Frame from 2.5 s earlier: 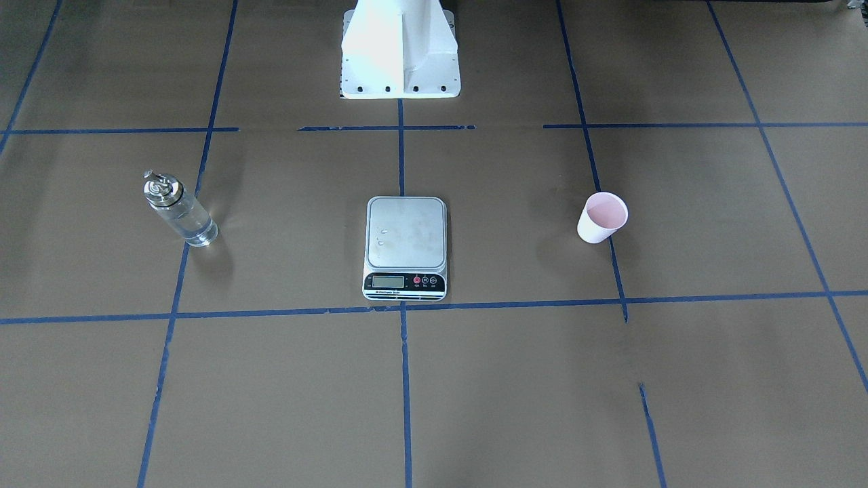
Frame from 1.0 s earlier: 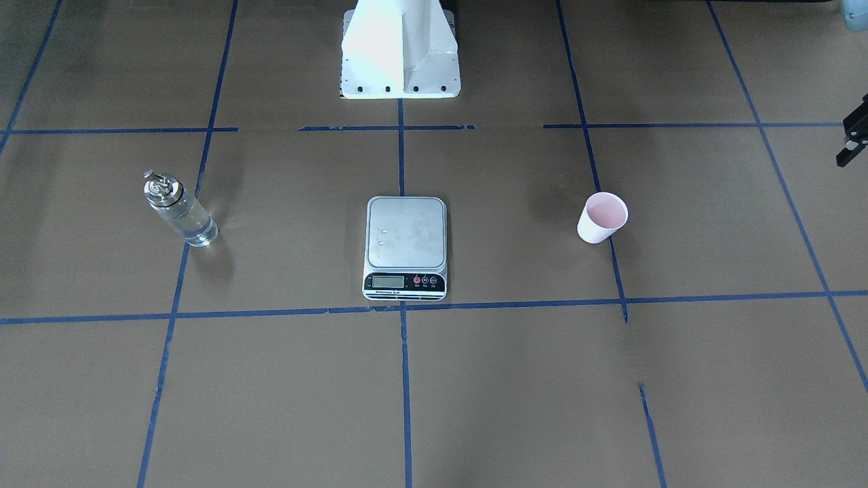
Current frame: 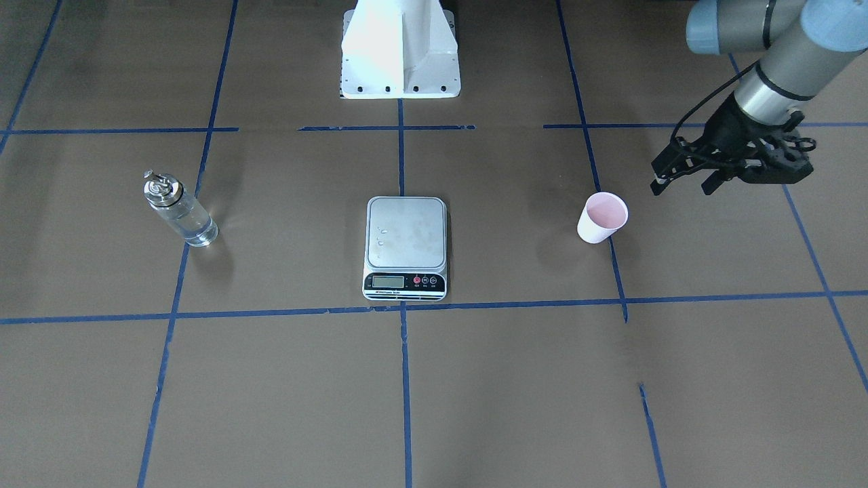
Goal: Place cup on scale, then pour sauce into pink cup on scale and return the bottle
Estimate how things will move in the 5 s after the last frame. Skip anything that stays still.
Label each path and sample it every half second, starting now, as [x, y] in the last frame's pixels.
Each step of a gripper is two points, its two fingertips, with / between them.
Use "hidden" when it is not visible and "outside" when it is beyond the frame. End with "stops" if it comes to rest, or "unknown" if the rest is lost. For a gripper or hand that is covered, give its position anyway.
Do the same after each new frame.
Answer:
pink cup: [602, 217] [602, 217] [602, 217] [602, 217] [602, 211] [603, 199] [559, 189] [482, 186] [448, 200] [414, 213] [406, 215]
robot's left gripper: [702, 192]/[654, 192] [666, 199]/[621, 203] [654, 205]/[611, 208] [648, 209]/[605, 212] [633, 216]/[612, 217] [623, 205]/[621, 205] [596, 180]/[595, 180] [494, 180]/[492, 180] [429, 200]/[428, 201] [423, 205]/[422, 206] [428, 204]/[417, 208]

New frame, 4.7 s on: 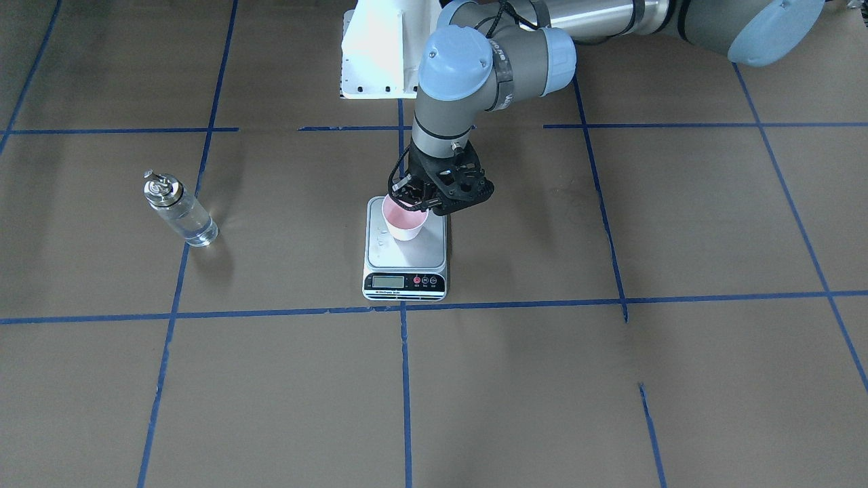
robot's left gripper: [424, 206]/[422, 207] [434, 199]/[410, 207] [459, 173]/[408, 183] [516, 156]/[461, 161] [575, 138]/[517, 137] [615, 145]/[556, 143] [645, 149]/[586, 144] [704, 157]/[643, 143] [775, 167]/[710, 149] [806, 181]/[740, 160] [809, 182]/[743, 162]
robot's right gripper: outside outside outside [2, 58]/outside [109, 77]/[56, 74] [181, 108]/[130, 103] [198, 131]/[148, 126] [203, 154]/[152, 151] [210, 175]/[161, 175] [216, 184]/[167, 183] [207, 191]/[157, 189]

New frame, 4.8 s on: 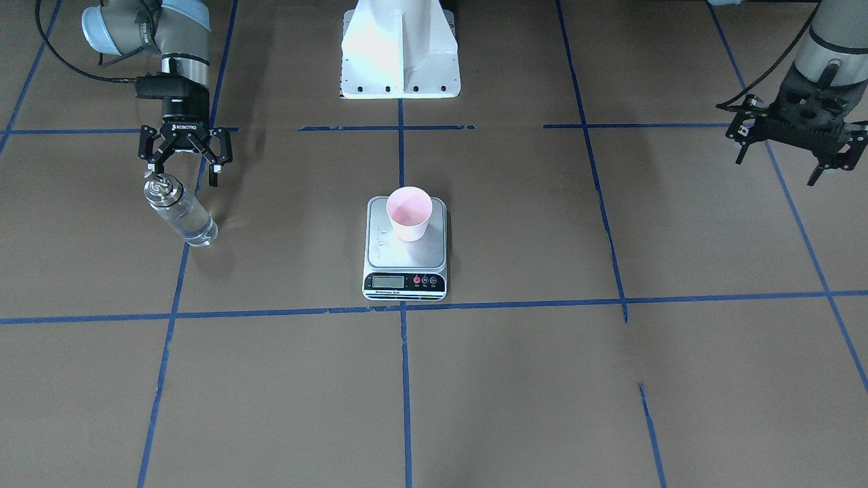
clear glass bottle with metal spout: [180, 210] [180, 210] [180, 210] [180, 210] [179, 211] [179, 211] [178, 211] [180, 210] [191, 207] [198, 200] [203, 193]
robot's left gripper: [808, 182]/[742, 162] [809, 183]/[743, 162] [811, 182]/[744, 162] [815, 182]/[747, 162] [819, 183]/[750, 163] [819, 183]/[751, 164] [819, 183]/[751, 164] [820, 183]/[751, 164] [823, 183]/[753, 164] [827, 182]/[757, 162] outside/[797, 165]
robot's right gripper: [212, 187]/[162, 186] [201, 195]/[150, 193] [211, 207]/[161, 204] [209, 213]/[158, 209] [204, 217]/[154, 212] [204, 222]/[155, 218] [202, 227]/[155, 222] [202, 234]/[164, 230] [215, 235]/[175, 235] [216, 216]/[172, 217] [224, 215]/[177, 215]

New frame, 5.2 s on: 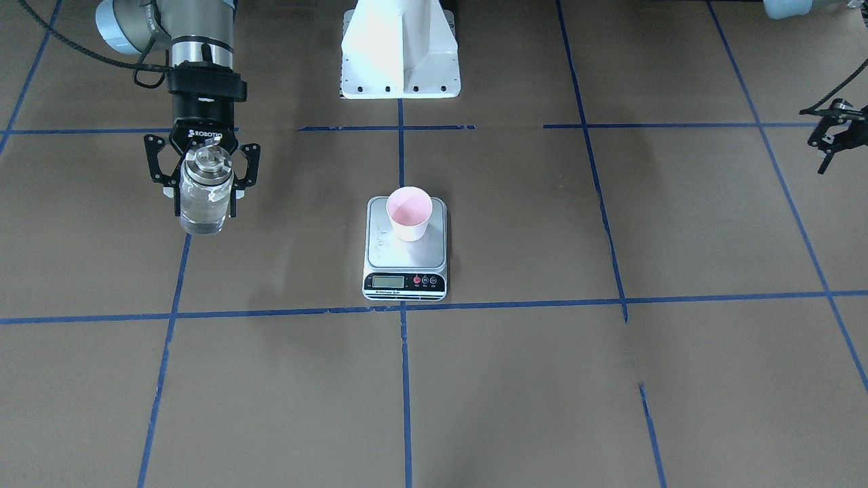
clear glass bottle with metal spout: [205, 190] [227, 197] [251, 201] [277, 203] [288, 205] [293, 208] [298, 210] [300, 210] stops
robot's left gripper: outside/[823, 171] outside outside outside outside outside stops
robot's right gripper: [229, 217]/[181, 217] [248, 225]/[201, 222] [257, 233]/[214, 228] [291, 232]/[254, 223] [293, 230]/[263, 218] [295, 231]/[272, 219] [300, 238]/[282, 225] [303, 240]/[288, 228] [301, 236]/[292, 222] stops

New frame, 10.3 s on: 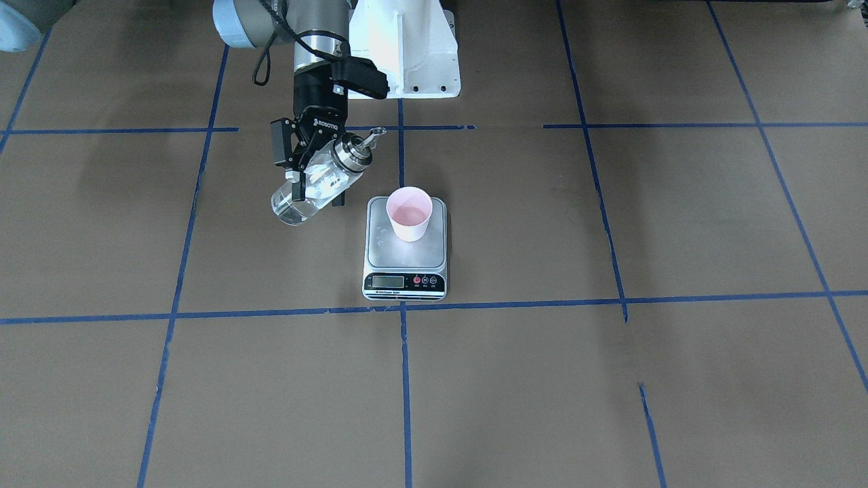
clear glass bottle with metal spout: [323, 179] [266, 193] [208, 208] [173, 218] [158, 226] [154, 232] [157, 236] stops
robot's right gripper: [336, 206]/[302, 202] [286, 220]/[243, 220] [225, 238]/[181, 234] [197, 242]/[156, 237] [183, 249]/[143, 245] [172, 264]/[134, 259] [182, 261]/[144, 256] stops

